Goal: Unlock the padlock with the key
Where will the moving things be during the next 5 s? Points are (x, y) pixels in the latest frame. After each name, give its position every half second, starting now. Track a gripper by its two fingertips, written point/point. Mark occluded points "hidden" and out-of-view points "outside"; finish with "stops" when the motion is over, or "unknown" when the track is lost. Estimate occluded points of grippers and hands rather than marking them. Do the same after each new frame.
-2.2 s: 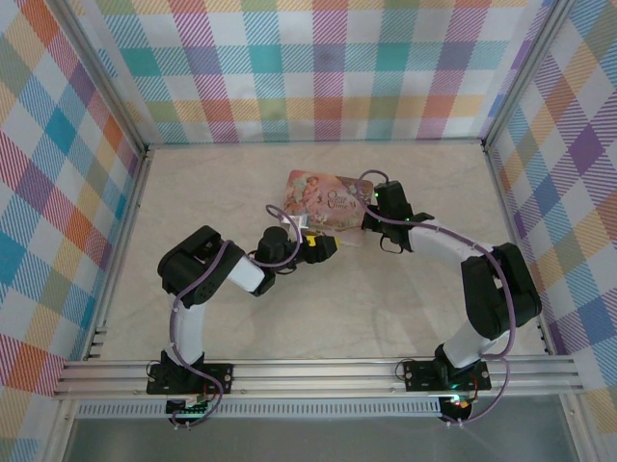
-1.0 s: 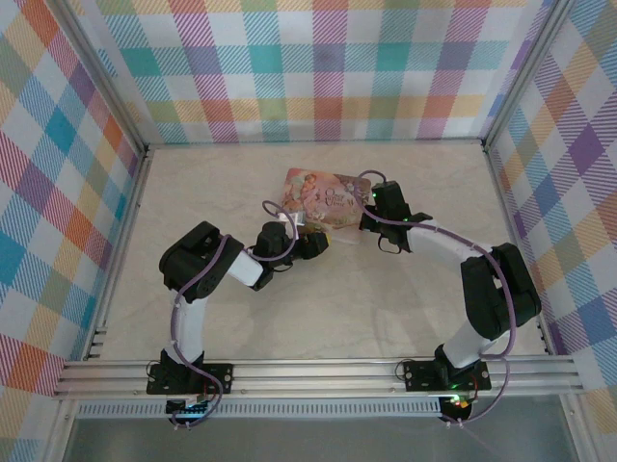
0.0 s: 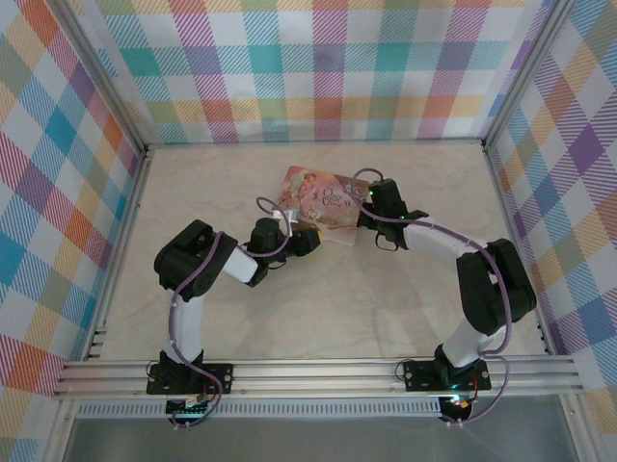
pink illustrated box: (322, 205) (321, 204) (320, 204) (319, 203) (317, 202) (313, 200) (308, 199) (304, 199) (302, 199) stops
robot's left gripper: (315, 235)/(320, 235) (314, 235)/(321, 235) (313, 235)/(321, 234) (315, 233)/(320, 232) (314, 235)/(317, 234) (313, 238)/(316, 238) (309, 235)/(314, 235) (307, 232)/(313, 231) (299, 230)/(305, 229) (291, 231)/(297, 229) (294, 228)/(297, 227)
robot's right gripper: (368, 213)/(369, 213) (379, 197)/(380, 197) (372, 197)/(373, 197) (371, 197)/(372, 197) (370, 197)/(371, 197) (360, 185)/(360, 185) (358, 188)/(358, 188) (354, 190)/(355, 190) (347, 193)/(348, 193) stops

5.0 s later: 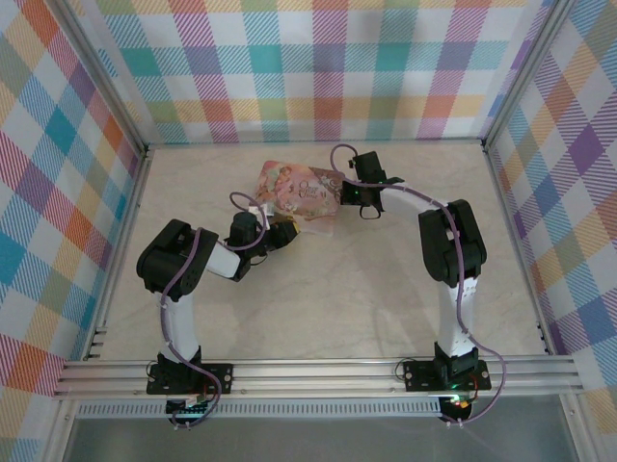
pink illustrated box: (298, 197) (295, 198) (293, 197) (303, 205) (310, 204) (311, 203) (312, 203) (312, 202) stops
small blue padlock: hidden hidden hidden (301, 239) (309, 234) (312, 232) (313, 231) (313, 229) (314, 227) stops
small silver key: hidden hidden hidden hidden (353, 232) (347, 231) (349, 220) (350, 232) (337, 239) (323, 234) (320, 232)
robot's left gripper: (294, 228)/(297, 227) (294, 230)/(296, 229) (296, 230)/(297, 230) (300, 235)/(302, 234) (311, 230)/(312, 229) (312, 230)/(313, 229) (312, 230)/(314, 228) (313, 227)/(314, 226) (313, 226)/(315, 224) (314, 224)/(315, 222) (315, 221)/(316, 219)
robot's right gripper: (346, 194)/(347, 194) (345, 193)/(346, 193) (340, 186)/(340, 186) (359, 209)/(360, 209) (359, 229)/(360, 229) (348, 238)/(348, 238) (351, 223)/(351, 223) (358, 236)/(358, 237) (339, 243)/(339, 243) (325, 238)/(325, 238) (324, 236)/(325, 236)

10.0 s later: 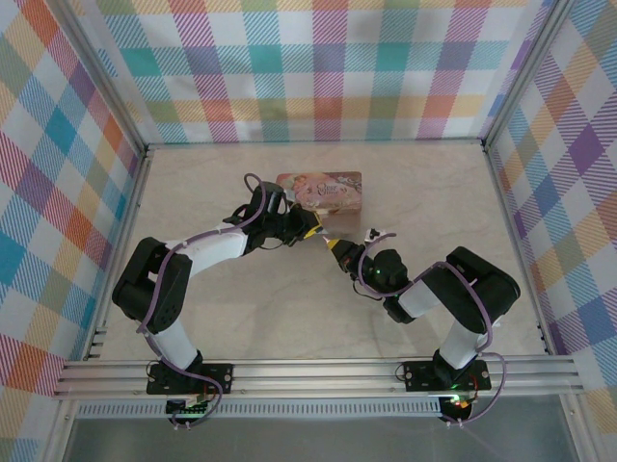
small blue padlock: (320, 230) (320, 229) (319, 227) (319, 226) (320, 223) (320, 219) (318, 214) (317, 217) (317, 226) (320, 240) (319, 241)
small silver key: (326, 240) (325, 237) (324, 234) (323, 231) (324, 228) (323, 225) (321, 219) (320, 223) (321, 233) (325, 246) (324, 245)
robot's left gripper: (318, 226)/(320, 225) (318, 226)/(320, 225) (319, 226)/(320, 224) (319, 223)/(320, 222) (321, 220)/(322, 218) (319, 217)/(321, 215) (320, 214)/(322, 212) (317, 211)/(318, 210) (317, 224)/(318, 223) (319, 237)/(320, 236) (318, 237)/(320, 236)
robot's right gripper: (330, 242)/(330, 243) (327, 237)/(327, 237) (327, 237)/(327, 237) (326, 234)/(326, 234) (327, 231)/(327, 231) (326, 227)/(326, 227) (325, 219)/(325, 220) (322, 217)/(322, 217) (324, 225)/(324, 230) (332, 253)/(334, 260) (325, 253)/(335, 255)

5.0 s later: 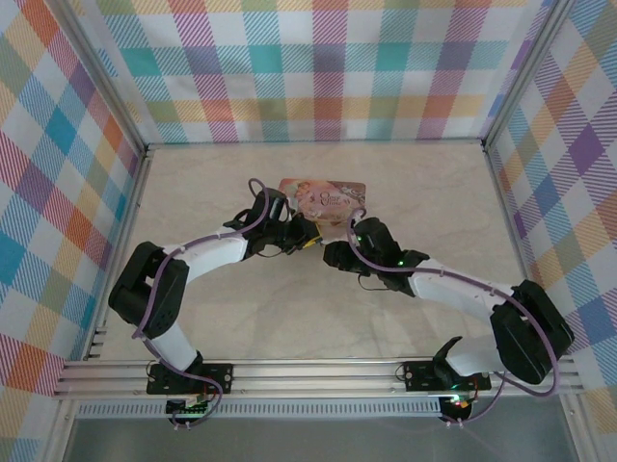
pink illustrated box: (321, 213) (321, 213) (321, 214) (322, 216) (322, 218) (322, 220) (321, 223) (321, 228) stops
robot's left gripper: (318, 237)/(320, 236) (319, 237)/(320, 235) (319, 237)/(320, 235) (317, 238)/(320, 235) (305, 254)/(314, 246) (277, 242)/(288, 231) (265, 234)/(278, 223) (265, 236)/(279, 226) (264, 254)/(277, 244) (275, 270)/(288, 263) (274, 277)/(288, 269)
robot's right gripper: (325, 253)/(335, 255) (321, 250)/(334, 247) (317, 247)/(326, 243) (320, 246)/(321, 246) (320, 269)/(320, 269) (321, 272)/(321, 272) (324, 274)/(324, 274) (328, 278)/(329, 277) (328, 277)/(329, 276) (330, 274)/(330, 274) (328, 270)/(328, 269)

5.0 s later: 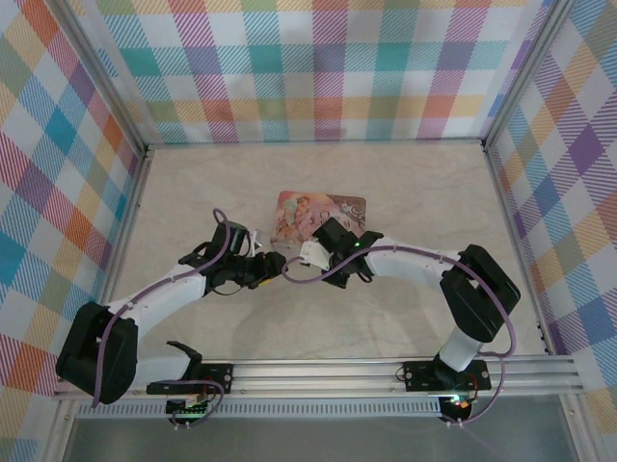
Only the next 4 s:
robot's left gripper: (274, 277)/(288, 269) (273, 279)/(287, 272) (271, 282)/(286, 275) (268, 279)/(283, 272) (268, 264)/(286, 257) (263, 259)/(281, 251) (261, 257)/(279, 248) (248, 256)/(274, 243) (189, 225)/(224, 216)
robot's right gripper: (328, 270)/(328, 269) (327, 271)/(327, 271) (321, 265)/(321, 265) (317, 256)/(317, 255) (348, 231)/(348, 231) (401, 231)/(402, 231) (399, 241)/(400, 241) (396, 227)/(419, 230) (402, 221)/(436, 224)

